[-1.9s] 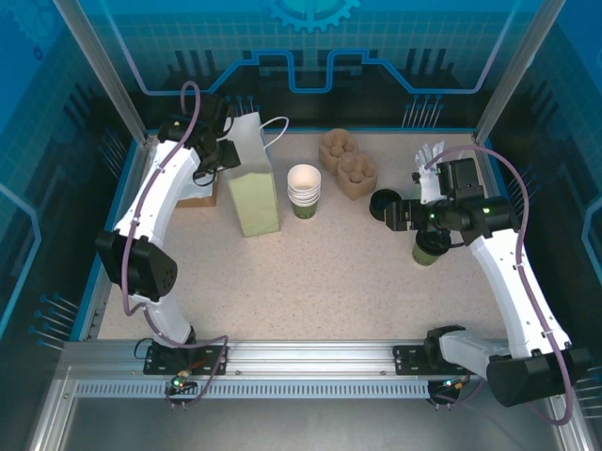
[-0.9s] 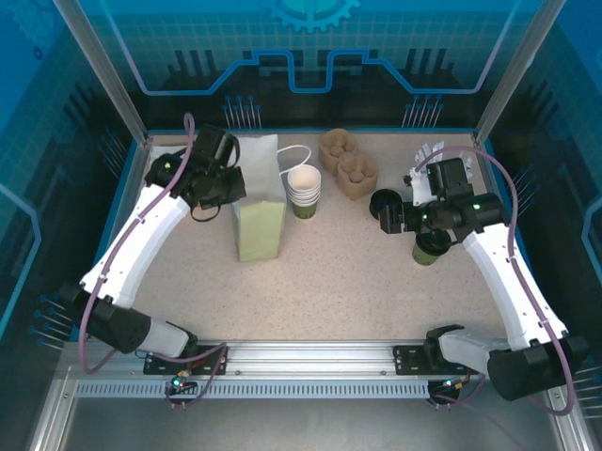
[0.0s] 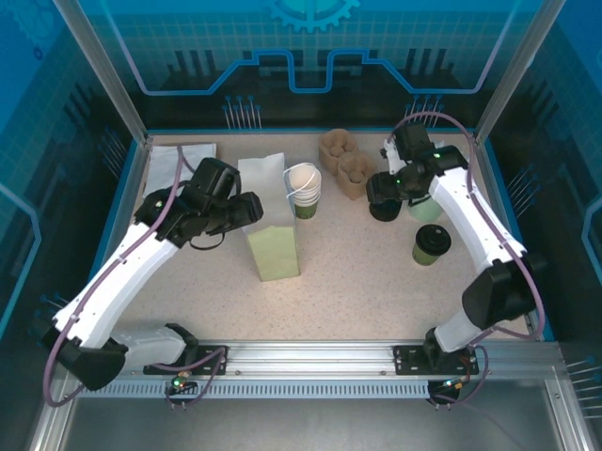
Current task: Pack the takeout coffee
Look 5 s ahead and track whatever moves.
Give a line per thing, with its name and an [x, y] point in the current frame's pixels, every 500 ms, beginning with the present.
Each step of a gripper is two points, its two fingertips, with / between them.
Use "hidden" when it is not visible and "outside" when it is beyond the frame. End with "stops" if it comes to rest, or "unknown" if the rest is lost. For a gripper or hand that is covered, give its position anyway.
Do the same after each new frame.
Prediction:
brown pulp cup carrier: [348, 160] [348, 160] [348, 160] [347, 160] [348, 158] [349, 155] [352, 138] [356, 107] [351, 96] [339, 99] [331, 104]
robot's left gripper: [230, 218]/[255, 209] [208, 214]/[241, 205] [210, 209]/[244, 201] [210, 209]/[245, 201] [210, 209]/[245, 201] [209, 209]/[244, 201] [214, 203]/[247, 195] [244, 186]/[268, 182] [292, 160]/[306, 155] [308, 141]/[314, 136] [315, 137]/[317, 135]
robot's right gripper: [373, 195]/[399, 192] [363, 168]/[380, 165] [366, 170]/[381, 168] [369, 172]/[377, 171] [372, 170]/[376, 170] [373, 163]/[375, 163] [371, 147]/[372, 147] [382, 128]/[382, 128] [386, 133]/[387, 133] [379, 140]/[379, 140] [369, 147]/[369, 148]

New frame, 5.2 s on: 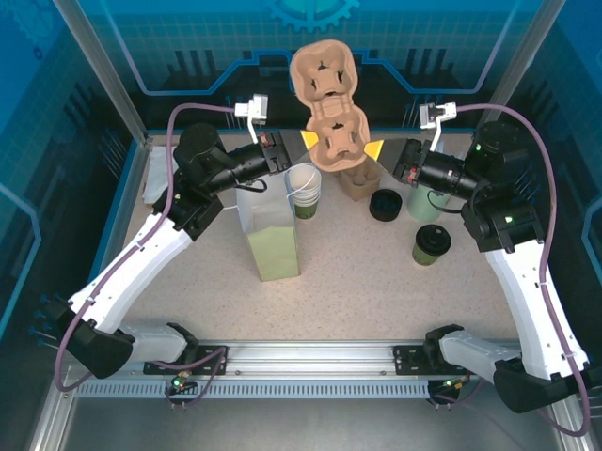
brown pulp cup carrier: [329, 105] [316, 140] [309, 164] [308, 171] [308, 171] [302, 170] [278, 158] [262, 155] [256, 165] [258, 179] [264, 192]
robot's left gripper: [316, 138]/[316, 137] [299, 169]/[299, 169] [290, 192]/[290, 192] [291, 197]/[292, 197] [292, 197]/[292, 197] [283, 197]/[298, 199] [194, 192]/[219, 185] [221, 223]/[239, 210] [236, 220]/[243, 214] [240, 217]/[241, 216] [241, 216]/[241, 216]
robot's right gripper: [368, 149]/[369, 149] [377, 173]/[392, 169] [339, 201]/[352, 158] [314, 194]/[315, 156] [306, 188]/[307, 162] [308, 182]/[309, 164] [289, 163]/[290, 146] [259, 168]/[258, 153] [260, 175]/[259, 162] [263, 188]/[260, 176] [267, 205]/[264, 193]

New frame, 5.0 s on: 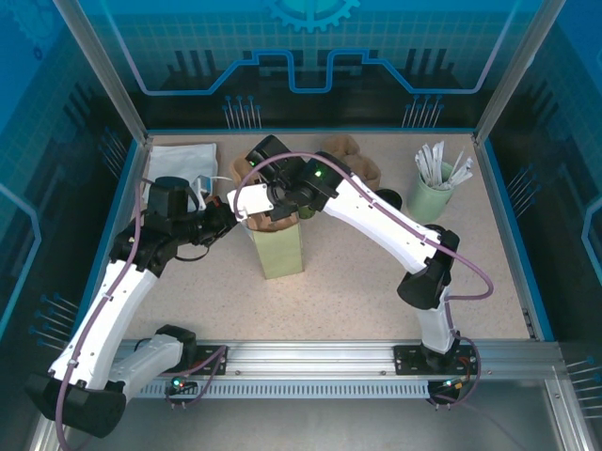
green paper bag with white handles: [272, 221] [273, 225] [275, 230] [278, 233] [279, 234] [278, 236] [277, 238] [276, 240] stops
brown pulp cup carrier: [264, 192] [269, 204] [273, 208] [275, 210] stops
robot's left gripper: [241, 216]/[241, 216] [243, 217]/[243, 217] [243, 221]/[243, 221] [248, 229]/[248, 229] [255, 228]/[255, 228] [253, 231]/[253, 231] [249, 232]/[249, 232] [248, 233]/[248, 233] [233, 236]/[244, 229] [200, 224]/[219, 205] [212, 204]/[222, 194]
robot's right gripper: [267, 204]/[264, 193] [273, 217]/[270, 206] [277, 220]/[275, 209] [279, 221]/[277, 210] [276, 220]/[274, 208] [274, 222]/[271, 211] [282, 220]/[280, 209] [281, 224]/[279, 213] stops

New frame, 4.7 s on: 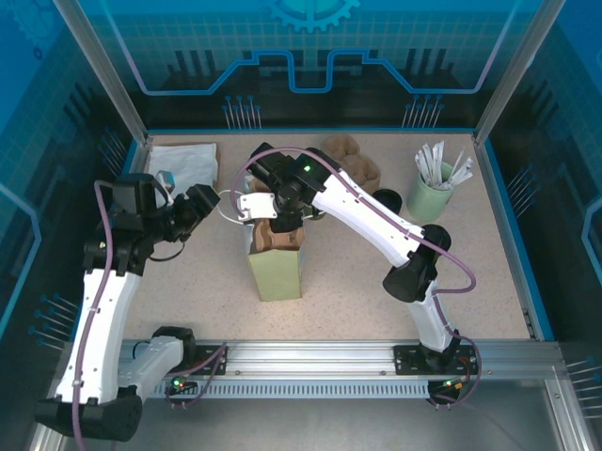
brown pulp cup carrier: [274, 214] [274, 214] [275, 216] [275, 218] [275, 221] [275, 223] [276, 222] [278, 223] [281, 232] [282, 236] [282, 240]
robot's left gripper: [202, 216]/[217, 198] [216, 202]/[220, 198] [208, 208]/[208, 208] [213, 208]/[213, 208] [213, 215]/[213, 215] [206, 222]/[206, 222] [204, 225]/[204, 225] [203, 225]/[203, 225] [206, 223]/[206, 223] [205, 224]/[207, 223] [204, 227]/[209, 224]
robot's right gripper: [279, 227]/[278, 216] [279, 227]/[278, 216] [281, 227]/[280, 216] [280, 229]/[279, 218] [277, 232]/[275, 221] [279, 234]/[277, 223] [279, 235]/[277, 225] [286, 240]/[285, 230] [287, 246]/[285, 236] [287, 248]/[285, 238] [289, 252]/[287, 242]

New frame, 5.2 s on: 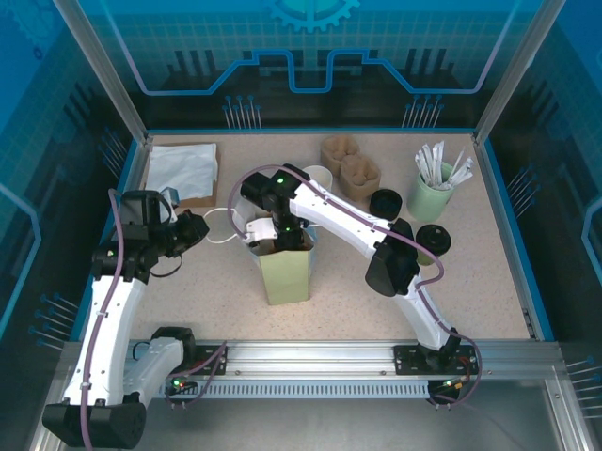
brown pulp cup carrier: [282, 241] [283, 247] [283, 252] stops
robot's left gripper: [204, 227]/[206, 225] [203, 227]/[204, 227] [203, 227]/[204, 227] [203, 227]/[204, 227] [204, 227]/[204, 227] [206, 228]/[206, 228] [204, 230]/[212, 224] [186, 212]/[212, 197] [176, 215]/[206, 199] [176, 205]/[204, 191] [193, 182]/[225, 175]
robot's right gripper: [290, 252]/[289, 243] [291, 254]/[290, 244] [293, 257]/[291, 247] [293, 258]/[292, 248] [294, 264]/[291, 248] [283, 249]/[279, 222] [270, 225]/[272, 187] [295, 187]/[321, 150] [334, 191]/[365, 179] [339, 195]/[366, 191] [334, 198]/[359, 199]

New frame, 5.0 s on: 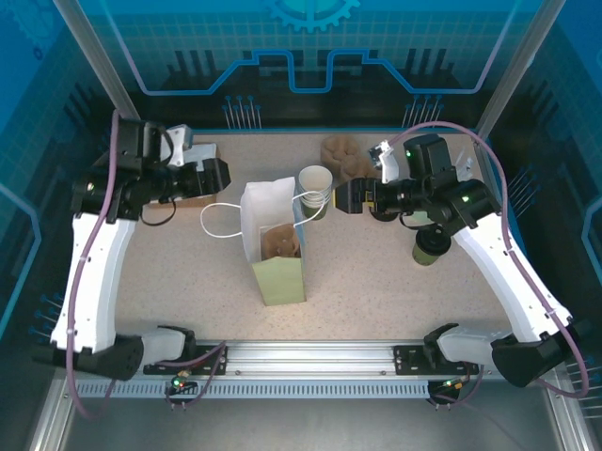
green paper bag with white handles: [275, 243] [275, 243] [275, 243] [285, 239] [293, 235] [296, 234] [298, 237] [299, 245] [303, 249] [308, 245] [309, 244]
brown pulp cup carrier: [282, 255] [282, 255] [282, 255] [290, 251] [296, 247] [298, 244] [298, 247] [300, 255] [303, 259] [308, 258] [308, 259]
robot's left gripper: [193, 181]/[226, 175] [233, 183]/[262, 185] [241, 189]/[257, 191] [235, 188]/[262, 191] [252, 186]/[268, 189] [264, 182]/[264, 182] [262, 187]/[262, 187] [261, 197]/[261, 197] stops
robot's right gripper: [334, 199]/[359, 199] [309, 221]/[333, 220] [306, 217]/[315, 217] [322, 199]/[323, 199] [323, 202]/[324, 202] [327, 189]/[342, 187] [312, 196]/[318, 194] [287, 222]/[289, 221] [310, 223]/[313, 221] [315, 232]/[321, 225] [314, 238]/[322, 229]

